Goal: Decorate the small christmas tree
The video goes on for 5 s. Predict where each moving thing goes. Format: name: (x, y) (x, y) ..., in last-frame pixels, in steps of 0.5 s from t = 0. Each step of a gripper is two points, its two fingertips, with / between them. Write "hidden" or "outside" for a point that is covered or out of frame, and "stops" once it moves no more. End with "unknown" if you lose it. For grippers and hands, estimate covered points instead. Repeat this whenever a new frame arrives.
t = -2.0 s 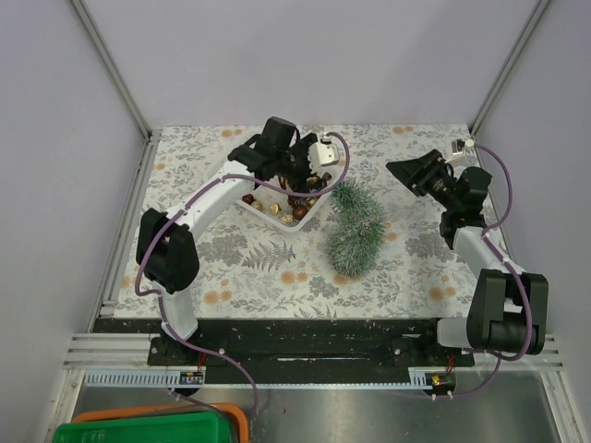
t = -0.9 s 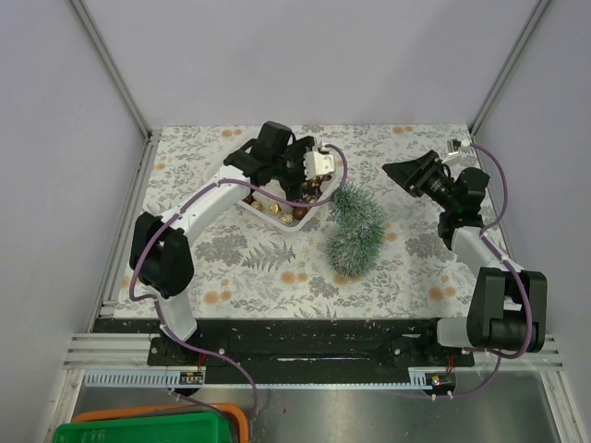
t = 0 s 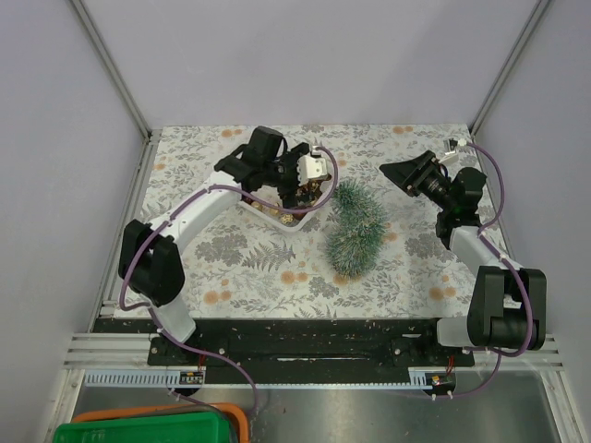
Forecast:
robot's left gripper: (307, 172)/(310, 203) (327, 170)/(330, 193) (336, 182)/(336, 186) (328, 163)/(328, 163) (337, 149)/(337, 149) (349, 129)/(349, 129) (353, 130)/(353, 130) (357, 133)/(357, 133) (359, 135)/(359, 135) (360, 133)/(360, 133) (353, 127)/(353, 127)
robot's right gripper: (381, 166)/(385, 172) (379, 168)/(383, 173) (371, 171)/(376, 176) (369, 173)/(373, 178) (364, 175)/(368, 180) (363, 179)/(367, 185) (355, 177)/(352, 192) (362, 144)/(355, 157) (356, 152)/(356, 152) (386, 147)/(386, 147) (383, 159)/(383, 160)

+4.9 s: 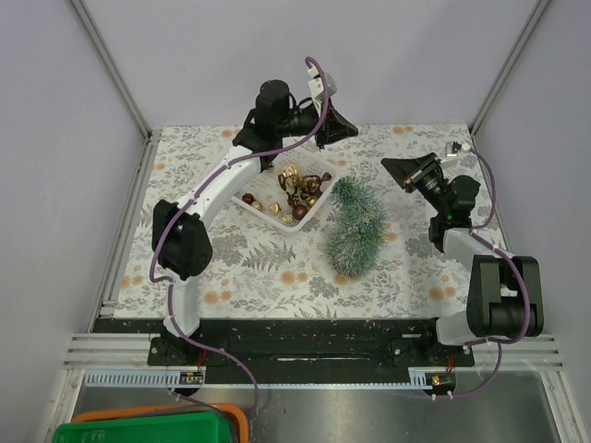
robot's left gripper: (357, 131)/(357, 131) (359, 109)/(359, 109) (364, 120)/(364, 120) (364, 122)/(364, 122) (363, 124)/(363, 124) (358, 115)/(359, 133) (312, 103)/(318, 140) (325, 133)/(317, 172) (343, 158)/(331, 195) (353, 172)/(345, 195) (344, 183)/(344, 184)
robot's right gripper: (383, 160)/(383, 160) (378, 149)/(373, 160) (365, 135)/(357, 146) (353, 155)/(352, 157) (345, 156)/(345, 156) (371, 150)/(371, 150) (391, 159)/(391, 159) (399, 158)/(399, 158) (401, 148)/(401, 148) (396, 150)/(396, 150) (409, 150)/(409, 150)

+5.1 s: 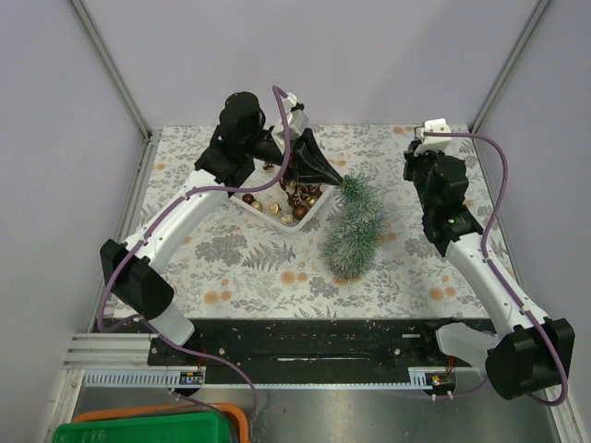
small frosted green christmas tree: (354, 229) (347, 230) (339, 231) (336, 232) stops
robot's left gripper: (341, 180)/(340, 181) (329, 182)/(329, 183) (316, 183)/(316, 185) (311, 186)/(310, 187) (308, 189)/(308, 190) (299, 159)/(297, 197) (263, 146)/(279, 175) (254, 171)/(272, 196) (253, 170)/(270, 196) (251, 168)/(270, 193) (257, 167)/(275, 190)
robot's right gripper: (411, 147)/(411, 147) (417, 149)/(417, 149) (405, 201)/(407, 201) (392, 212)/(405, 211) (376, 240)/(377, 240) (373, 226)/(382, 226) (384, 181)/(400, 180) (382, 126)/(401, 131) (356, 161)/(360, 162) (367, 195)/(370, 195) (354, 222)/(355, 222)

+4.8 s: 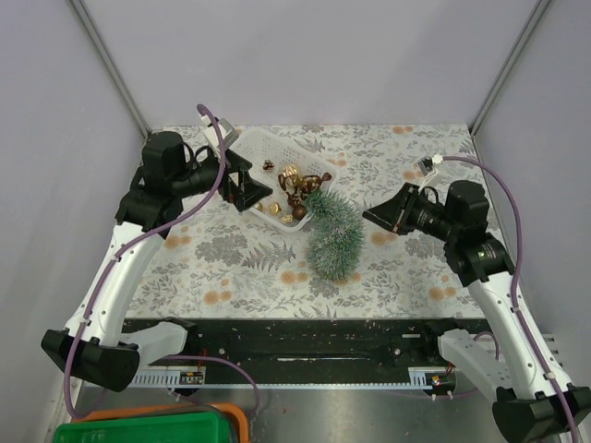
robot's left gripper: (253, 166)/(272, 189) (265, 172)/(282, 195) (269, 158)/(292, 174) (282, 171)/(307, 180) (304, 178)/(312, 180) (303, 186)/(310, 188) (304, 186)/(304, 186) (294, 172)/(311, 183) (294, 195)/(300, 201) (295, 201)/(295, 201) (295, 181)/(295, 181)
robot's right gripper: (363, 213)/(365, 213) (368, 219)/(370, 221) (365, 222)/(369, 227) (396, 208)/(409, 218) (415, 209)/(429, 219) (415, 209)/(429, 217) (420, 209)/(431, 216) (423, 209)/(434, 216) (410, 207)/(426, 215) (377, 215)/(393, 220) (398, 210)/(398, 210)

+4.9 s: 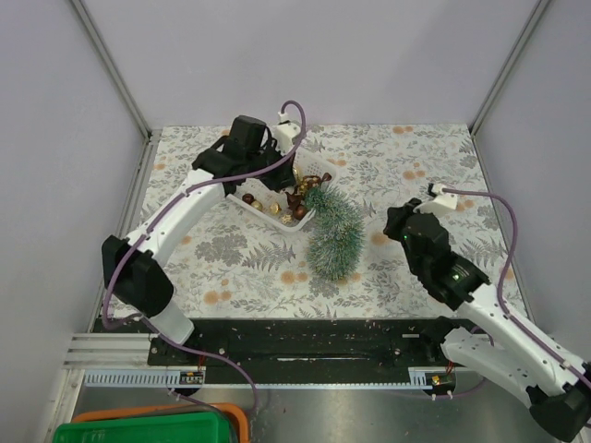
robot's left gripper: (296, 183)/(296, 183) (292, 173)/(292, 173) (292, 176)/(292, 176) (292, 165)/(292, 165) (291, 158)/(291, 158) (292, 165)/(292, 165) (288, 164)/(288, 164) (275, 158)/(275, 158) (278, 150)/(278, 150) (274, 113)/(283, 150) (262, 168)/(286, 178)
robot's right gripper: (391, 209)/(391, 209) (405, 234)/(405, 234) (361, 255)/(361, 255) (348, 260)/(356, 261) (349, 268)/(358, 269) (344, 263)/(352, 265) (354, 265)/(367, 269) (359, 264)/(378, 263) (389, 244)/(404, 230) (353, 188)/(373, 176) (408, 173)/(433, 171)

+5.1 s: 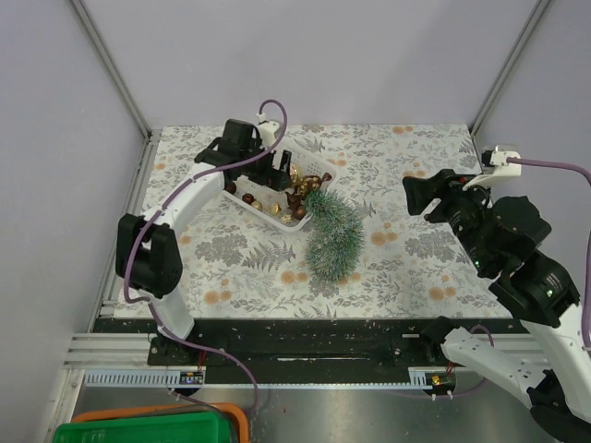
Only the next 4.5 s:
gold bead garland with brown ribbons: (303, 187) (303, 187) (302, 194) (299, 184) (305, 153) (313, 135) (313, 139) (314, 137) (319, 128) (319, 137)
robot's left gripper: (268, 175)/(292, 185) (285, 190)/(304, 198) (292, 199)/(294, 199) (297, 175)/(297, 175) (303, 122)/(303, 122) (310, 105)/(310, 105) (313, 110)/(313, 110) (314, 112)/(314, 112) (295, 120)/(295, 120) (288, 130)/(288, 130)
robot's right gripper: (403, 177)/(429, 177) (395, 182)/(421, 183) (392, 188)/(415, 189) (394, 190)/(415, 191) (382, 182)/(403, 183) (356, 160)/(383, 157) (322, 171)/(342, 160) (323, 152)/(326, 150) (356, 125)/(356, 125) (368, 122)/(368, 122)

